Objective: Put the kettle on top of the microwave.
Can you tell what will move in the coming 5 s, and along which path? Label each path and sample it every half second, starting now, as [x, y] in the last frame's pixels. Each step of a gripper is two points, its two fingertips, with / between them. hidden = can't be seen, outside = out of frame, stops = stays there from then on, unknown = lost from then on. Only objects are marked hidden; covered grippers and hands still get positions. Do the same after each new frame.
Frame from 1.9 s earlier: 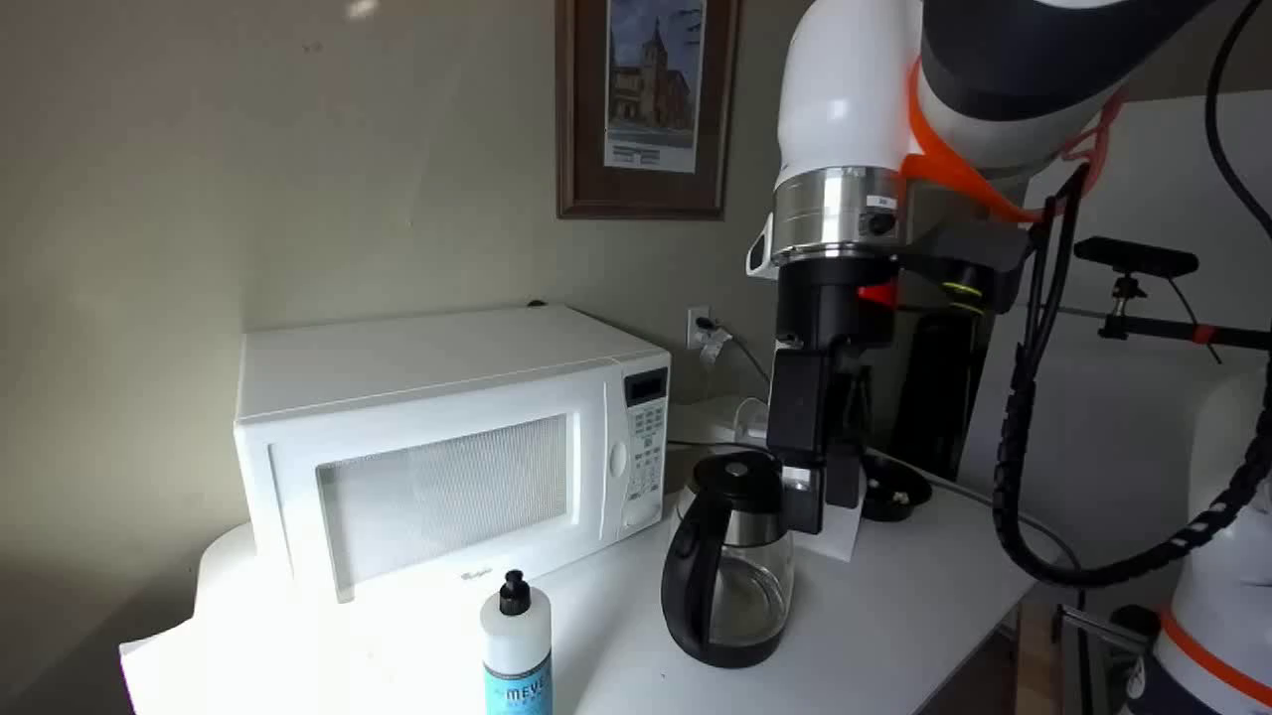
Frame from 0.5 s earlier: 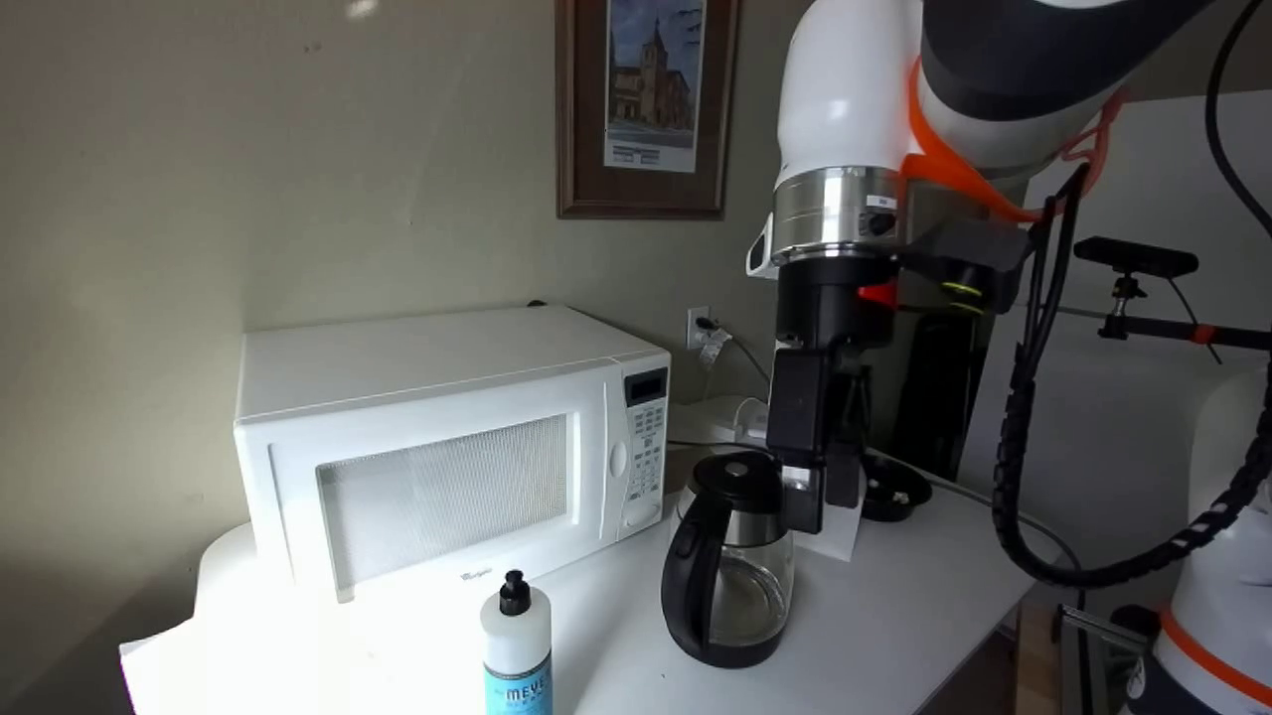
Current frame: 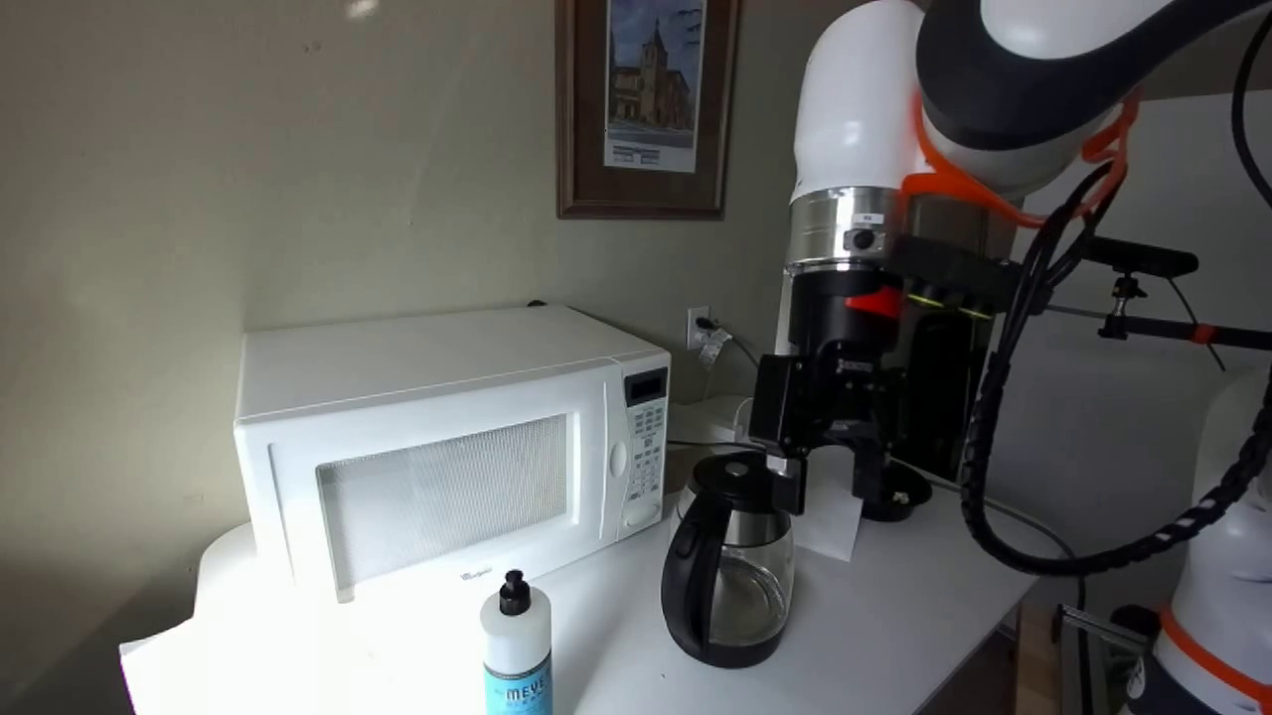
gripper: [864, 498]/[793, 511] [891, 509]/[806, 518] [823, 450]/[738, 434] [751, 445]/[677, 419] [737, 453]/[664, 427] [686, 483]/[616, 461] [676, 493]/[604, 471] [676, 493]/[605, 471] [686, 515]/[610, 490] [726, 546]/[646, 521] [716, 548]/[642, 518]

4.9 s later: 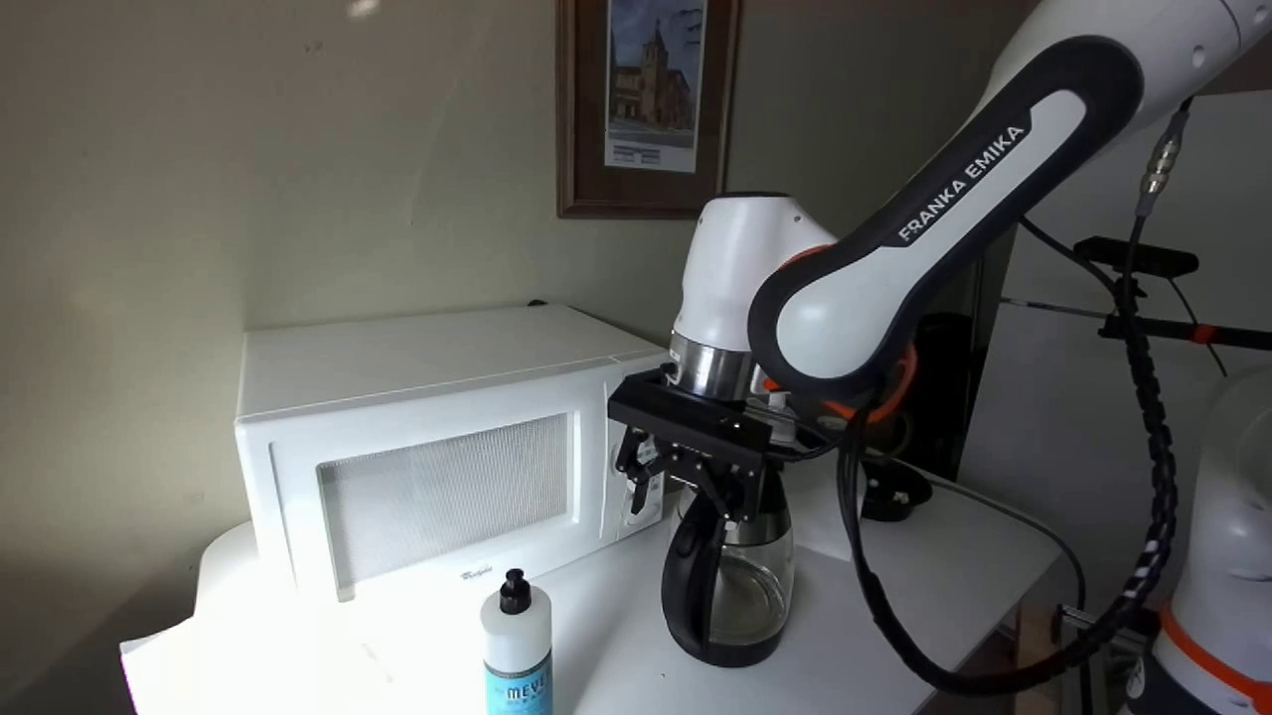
gripper: [714, 542]/[641, 512] [729, 562]/[653, 535] [750, 563]/[678, 539] [737, 564]/[695, 548] [740, 561]/[709, 552] [763, 522]/[730, 518] [739, 543]/[706, 538] [731, 574]/[678, 562] [748, 569]/[673, 555] [722, 583]/[691, 577] [719, 579]/[699, 575]

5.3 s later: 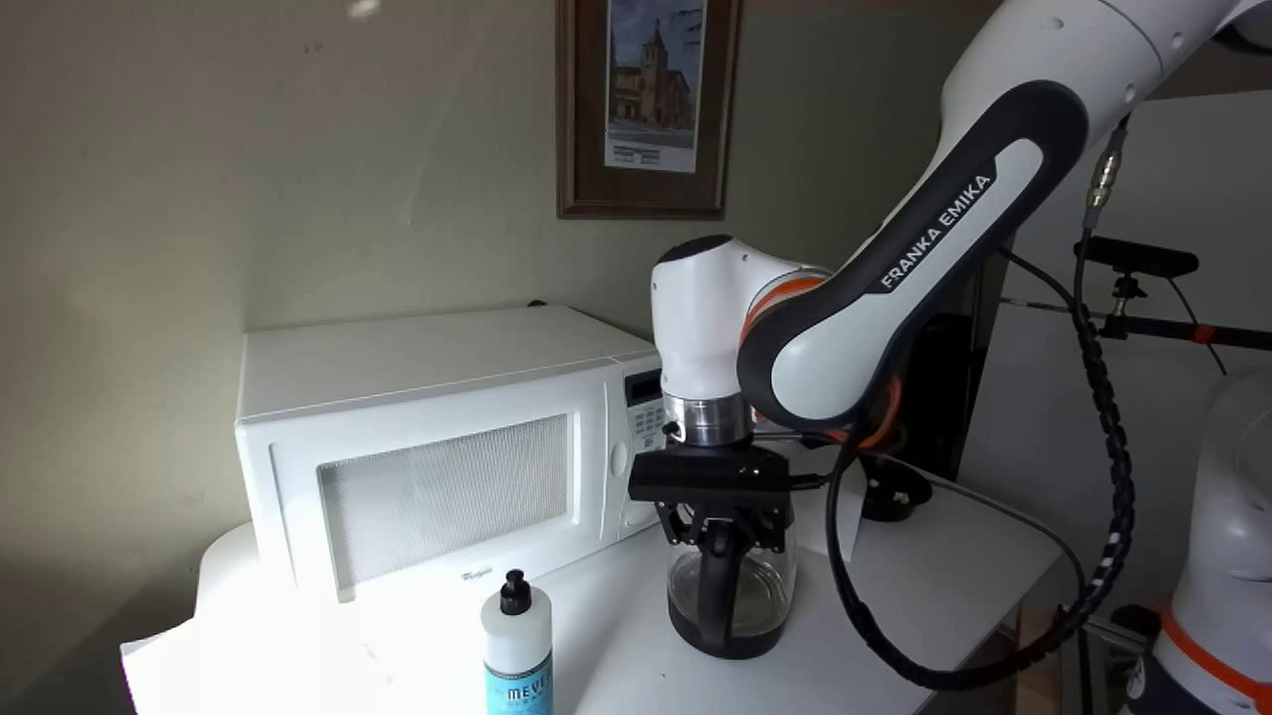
glass kettle with black handle: [731, 556] [733, 551] [734, 546] [733, 539] [727, 528] [726, 526] [730, 505] [755, 443] [787, 367] [789, 381] [763, 352]
gripper: [736, 568]/[715, 566] [749, 536]/[729, 536] [750, 513]/[730, 513] [753, 498]/[734, 498] [754, 476]/[735, 476] [754, 474]/[735, 473] [756, 458]/[737, 458] [772, 393]/[752, 394] [803, 303]/[786, 309] [806, 314]/[789, 320] [784, 287]/[767, 292]

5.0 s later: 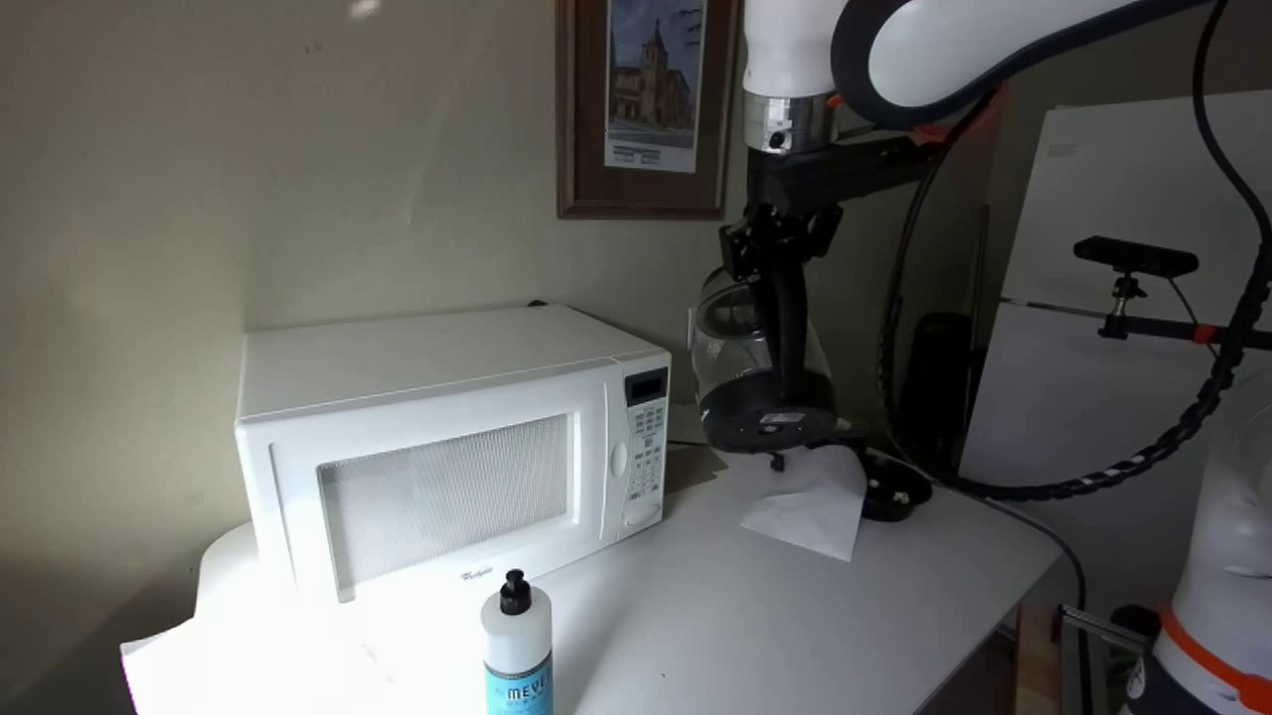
glass kettle with black handle: [763, 352] [733, 271] [699, 198] [638, 182] [625, 194] [619, 215] [610, 225] [594, 224] [570, 234] [556, 251] [545, 254]
gripper: [784, 287]/[767, 292] [763, 205]/[747, 209] [727, 143]/[712, 145] [657, 123]/[642, 125] [646, 130]/[631, 132] [631, 172]/[616, 175] [636, 170]/[622, 172] [615, 166]/[601, 168] [587, 179]/[574, 181] [565, 193]/[551, 196] [551, 196]/[537, 200]

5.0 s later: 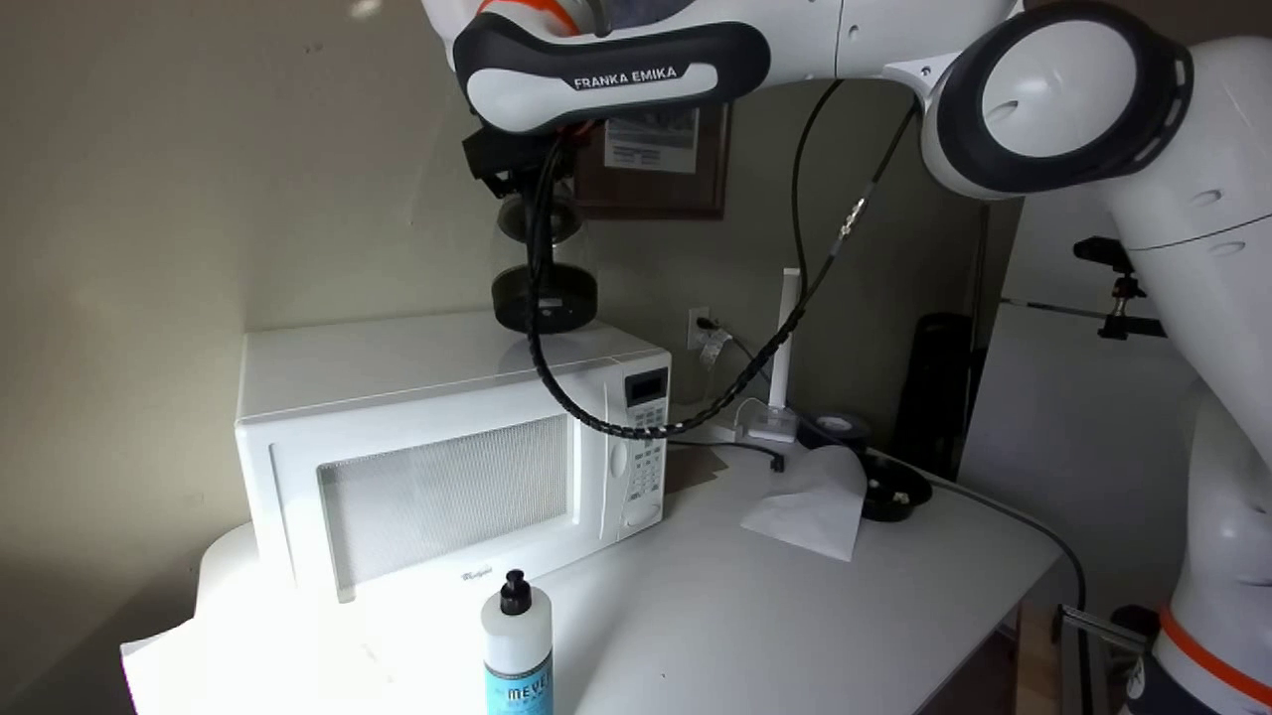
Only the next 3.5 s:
gripper: [551, 196]/[537, 200] [548, 212]/[533, 217] [544, 245]/[529, 250] [550, 251]/[535, 256] [566, 229]/[518, 244] [557, 196]/[492, 212] [494, 92]/[418, 96] outside

